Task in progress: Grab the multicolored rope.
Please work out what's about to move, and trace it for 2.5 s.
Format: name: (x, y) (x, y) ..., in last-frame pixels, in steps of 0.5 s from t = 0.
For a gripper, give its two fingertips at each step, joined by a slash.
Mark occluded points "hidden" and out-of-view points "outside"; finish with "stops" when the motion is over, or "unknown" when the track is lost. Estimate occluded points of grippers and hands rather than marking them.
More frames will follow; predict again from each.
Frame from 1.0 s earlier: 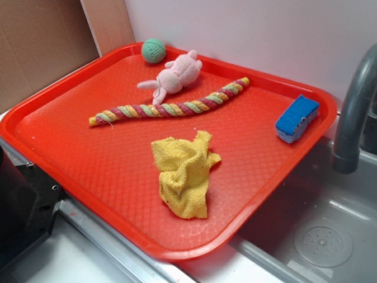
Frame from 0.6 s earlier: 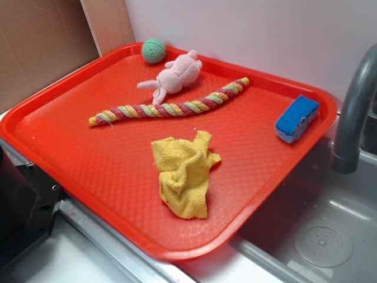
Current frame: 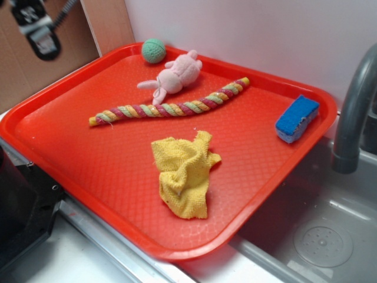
multicolored rope: (173, 109) (173, 109) (173, 110) (167, 107) (146, 73) (125, 39)
robot's right gripper: (54, 38)/(61, 54) (109, 83)/(113, 100) (126, 117)/(136, 140) (120, 134)/(126, 149) (79, 103)/(84, 113) outside

